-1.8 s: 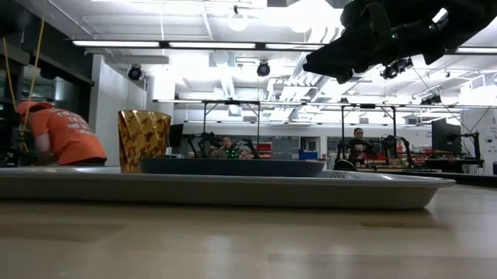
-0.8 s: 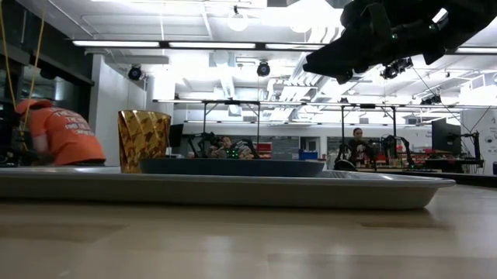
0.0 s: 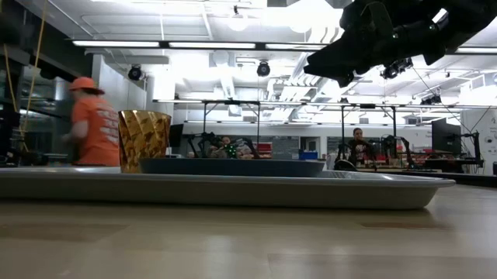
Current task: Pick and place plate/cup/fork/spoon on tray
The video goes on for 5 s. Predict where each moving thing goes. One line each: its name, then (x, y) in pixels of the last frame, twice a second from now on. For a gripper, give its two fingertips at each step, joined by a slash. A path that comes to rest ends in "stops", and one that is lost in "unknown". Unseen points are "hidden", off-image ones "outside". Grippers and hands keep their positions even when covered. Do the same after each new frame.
metal spoon with orange handle: hidden (205, 9) (253, 49) (273, 67) (275, 64) (276, 61) (276, 59) (276, 58) (288, 65) (292, 70) (294, 67)
robot's left gripper: outside outside (268, 62)/(268, 62) (274, 72)/(274, 72) (274, 73)/(274, 73) (277, 67)/(277, 67) (276, 68)/(276, 68) (276, 66)/(276, 66) (296, 75)/(296, 75) (288, 76)/(288, 76) (293, 75)/(293, 75)
robot's right gripper: (308, 61)/(305, 69) (313, 30)/(305, 42) (302, 39)/(303, 47) (301, 37)/(303, 43) (301, 33)/(303, 39) (301, 34)/(304, 41) (301, 31)/(304, 38) (301, 25)/(304, 33) (288, 29)/(293, 35) (290, 30)/(296, 35) (297, 35)/(304, 38)

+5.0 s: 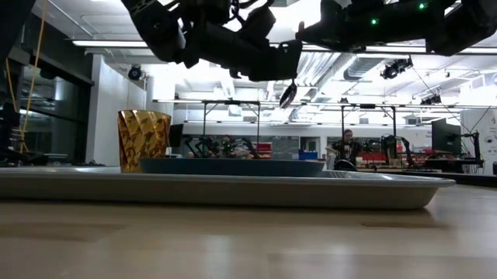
metal spoon with orange handle: (294, 67) (298, 72) (305, 71) (319, 46) (304, 5) (278, 4) (276, 6) (278, 4) (275, 9) (264, 31) (252, 53)
robot's left gripper: (293, 75)/(293, 75) (296, 82)/(296, 82) (288, 83)/(293, 85) (271, 61)/(281, 52) (271, 48)/(273, 30) (275, 24)/(275, 5) (267, 23)/(268, 7) (268, 24)/(270, 10) (268, 20)/(268, 19) (262, 35)/(262, 34) (240, 57)/(240, 57)
robot's right gripper: (297, 35)/(304, 38) (300, 41)/(304, 43) (313, 39)/(313, 39) (327, 3)/(327, 3) outside outside outside outside outside outside (314, 29)/(322, 31)

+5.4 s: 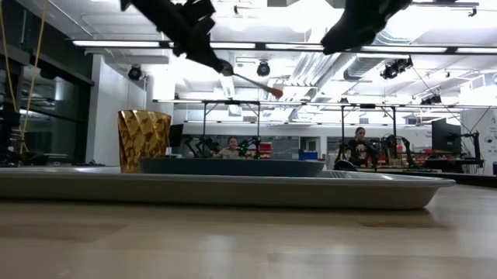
metal spoon with orange handle: (248, 80) (274, 81) (287, 72) (296, 81) (305, 90) (309, 85) (305, 60) (302, 35) (299, 19) (296, 18) (292, 27)
robot's left gripper: (220, 69)/(220, 69) (245, 65)/(245, 65) (255, 57)/(255, 57) (253, 60)/(253, 60) (242, 43)/(245, 45) (243, 29)/(248, 19) (280, 53)/(284, 42) (295, 53)/(301, 43) (306, 44)/(312, 33) (308, 47)/(308, 46) (299, 69)/(299, 69)
robot's right gripper: (324, 45)/(326, 53) (286, 60)/(291, 63) (279, 79)/(285, 80) (281, 77)/(281, 77) (298, 94)/(298, 94) (299, 67)/(299, 67) (294, 13)/(294, 13) (293, 7)/(293, 7) (291, 7)/(291, 7) (290, 7)/(290, 7) (287, 22)/(288, 29)

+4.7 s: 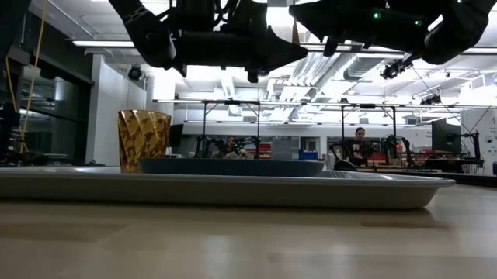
metal spoon with orange handle: (295, 18) (290, 33) (296, 43) (306, 48) (319, 52) (345, 85) (340, 115) (335, 145) (330, 170) (328, 172) (325, 175)
dark blue plate: (232, 169) (232, 169) (232, 169) (232, 169) (232, 169) (232, 169) (229, 169) (226, 169) (223, 169) stops
robot's left gripper: (306, 53)/(306, 53) (297, 72)/(297, 72) (295, 94)/(295, 94) (296, 96)/(296, 96) (288, 103)/(290, 100) (242, 20)/(243, 11) outside (228, 2)/outside stops
robot's right gripper: (289, 10)/(289, 10) (286, 25)/(288, 35) (301, 28)/(303, 39) (304, 23)/(306, 30) (311, 31)/(311, 31) (336, 72)/(336, 72) (346, 125)/(346, 125) (325, 145)/(325, 145) (326, 170)/(326, 170) (324, 168)/(328, 173) (320, 164)/(328, 174)

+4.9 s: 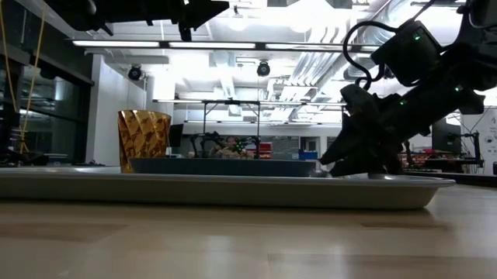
robot's left gripper: (229, 4)/outside (228, 11)/(228, 0) outside (189, 11)/(189, 10) (156, 59)/(156, 59) (142, 76)/(142, 76) (140, 66)/(140, 66) (140, 67)/(140, 67) (130, 75)/(130, 75) (125, 63)/(124, 63) (125, 62)/(125, 62)
robot's right gripper: (320, 164)/(328, 174) (321, 146)/(327, 156) (340, 39)/(340, 46) (349, 32)/(349, 33) (348, 44)/(348, 44) (370, 67)/(370, 67) (382, 39)/(382, 39) (385, 58)/(385, 58) (384, 77)/(384, 77) (386, 88)/(386, 88) (390, 63)/(390, 63)

